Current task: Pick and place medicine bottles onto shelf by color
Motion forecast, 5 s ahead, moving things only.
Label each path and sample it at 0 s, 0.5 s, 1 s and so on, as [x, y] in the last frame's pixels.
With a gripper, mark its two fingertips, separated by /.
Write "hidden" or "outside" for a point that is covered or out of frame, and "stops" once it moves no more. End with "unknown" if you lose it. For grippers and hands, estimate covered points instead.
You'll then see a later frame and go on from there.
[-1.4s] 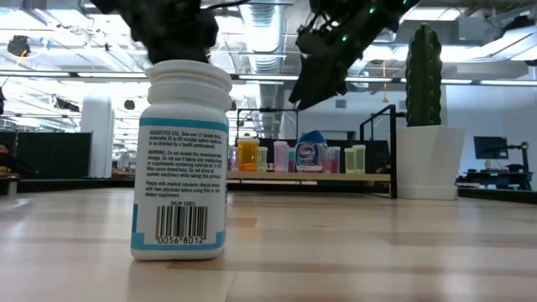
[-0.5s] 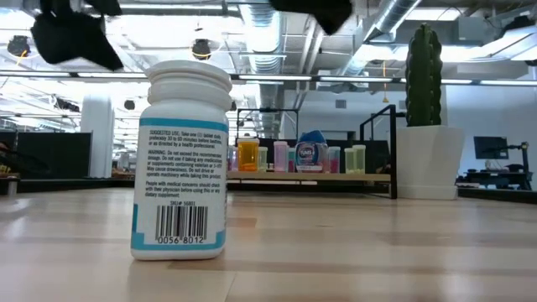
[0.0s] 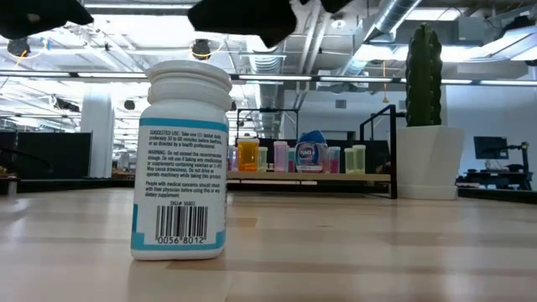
white medicine bottle with teal label: [181, 160] [181, 160] [181, 160] [181, 160] [181, 160] [181, 160] [181, 160] [196, 146] [265, 88] [316, 97] [340, 136]
robot's left gripper: [91, 23]/outside [89, 21]/outside [47, 24]/outside [18, 15]/outside [16, 21]/outside [27, 21]/outside [33, 25]/outside [36, 25]/outside [51, 32]/outside [104, 55]/[102, 15] [156, 87]/[171, 70]
robot's right gripper: outside/[202, 29] outside/[250, 37] outside/[267, 75] [181, 51]/[245, 121] outside/[189, 66] [214, 58]/[174, 82] [196, 95]/[160, 114] [190, 100]/[167, 113] [267, 32]/[240, 55] [313, 72]/[299, 84] [333, 124]/[336, 126]

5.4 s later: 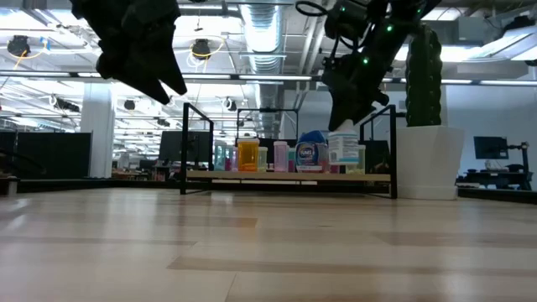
robot's left gripper: [168, 102]/[183, 94] [170, 105]/[184, 98] [169, 105]/[183, 99] [169, 105]/[183, 99] [169, 106]/[183, 99] [142, 114]/[150, 96] outside outside outside outside outside
robot's right gripper: [329, 129]/[339, 131] [328, 137]/[338, 137] [319, 143]/[329, 142] [323, 145]/[334, 144] [324, 133]/[336, 132] [304, 91]/[315, 94] [295, 53]/[302, 63] [298, 33]/[303, 49] [295, 32]/[301, 49] [294, 32]/[301, 49] [318, 43]/[318, 54]

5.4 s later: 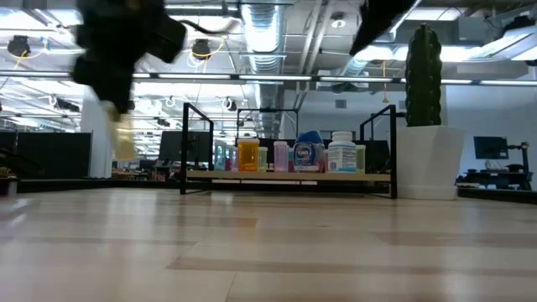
small yellow pill vial: [120, 132] [201, 124] [230, 101] [231, 98] [237, 96] [251, 72] [253, 73] [274, 55] [303, 28] [304, 15] [267, 15]
robot's left gripper: [114, 120]/[118, 114] [197, 116]/[201, 112] [225, 94]/[227, 88] [228, 90]/[230, 84] [234, 88]/[236, 83] [246, 64]/[248, 56] [248, 65]/[250, 57] [267, 50]/[274, 38] [279, 28]/[289, 16] [265, 11]/outside [266, 18]/outside
robot's right gripper: [352, 51]/[351, 56] [303, 91]/[311, 96] [243, 88]/[255, 99] [235, 82]/[248, 93] [236, 85]/[248, 96] [237, 86]/[248, 96] [241, 90]/[245, 95] [267, 76]/[271, 80] [287, 43]/[290, 48] [288, 20]/[290, 28] [248, 18]/[249, 28]

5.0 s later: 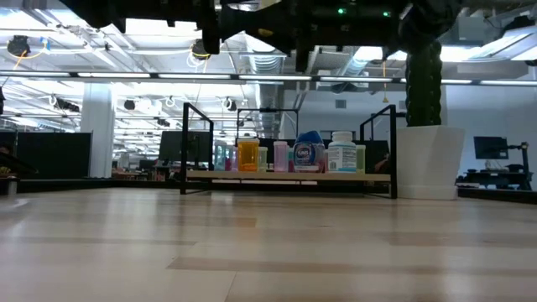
small yellow pill vial: [267, 15] [263, 20] [259, 26] [252, 27] [233, 15] [230, 17] [226, 12] [224, 11] [232, 18] [261, 67] [290, 116]
robot's left gripper: [266, 18]/outside [267, 14]/[269, 2] [267, 14]/[269, 6] [264, 43]/[265, 35] [249, 17]/[243, 4] [245, 19]/[239, 5] [242, 14]/outside [242, 13]/outside [248, 22]/[243, 6] [260, 49]/[253, 15] [245, 91]/[247, 60]
robot's right gripper: [248, 18]/[249, 28] [239, 13]/[241, 23] [244, 17]/[246, 30] outside/[291, 26] outside/[268, 13] outside/[231, 12] outside outside outside/[238, 8] [288, 33]/[282, 40] [306, 108]/[309, 111]

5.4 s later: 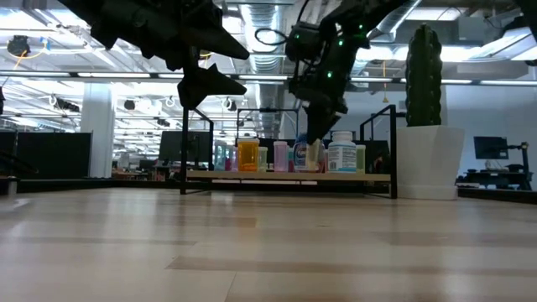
robot's left gripper: [245, 91]/[247, 60] [245, 92]/[248, 61] [244, 93]/[247, 63] [244, 94]/[247, 64] [189, 69]/[189, 46] [115, 32]/[111, 8] [132, 62]/[127, 39] [146, 79]/[140, 56] [149, 87]/[145, 65] stops
robot's right gripper: [308, 142]/[312, 142] [304, 146]/[309, 145] [301, 146]/[306, 146] [305, 131]/[311, 131] [336, 105]/[340, 108] [350, 94]/[351, 103] [356, 92]/[353, 104] [373, 107]/[367, 119] [383, 129]/[379, 141] [393, 151]/[388, 160] [394, 149]/[389, 158]

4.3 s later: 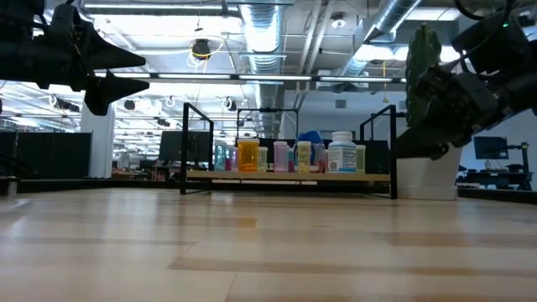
robot's left gripper: [149, 86]/[145, 66] [149, 87]/[145, 66] [149, 88]/[145, 66] [149, 88]/[145, 66] [149, 88]/[145, 66] [149, 88]/[146, 67] [149, 94]/[152, 76] stops
robot's right gripper: [389, 144]/[385, 154] [394, 153]/[389, 162] [399, 127]/[393, 140] [405, 69]/[397, 89] [420, 27]/[408, 51] [422, 19]/[412, 42] [416, 37]/[412, 56] [411, 60]/[410, 77] [412, 91]/[413, 106] [415, 104]/[416, 116] [415, 104]/[416, 117]

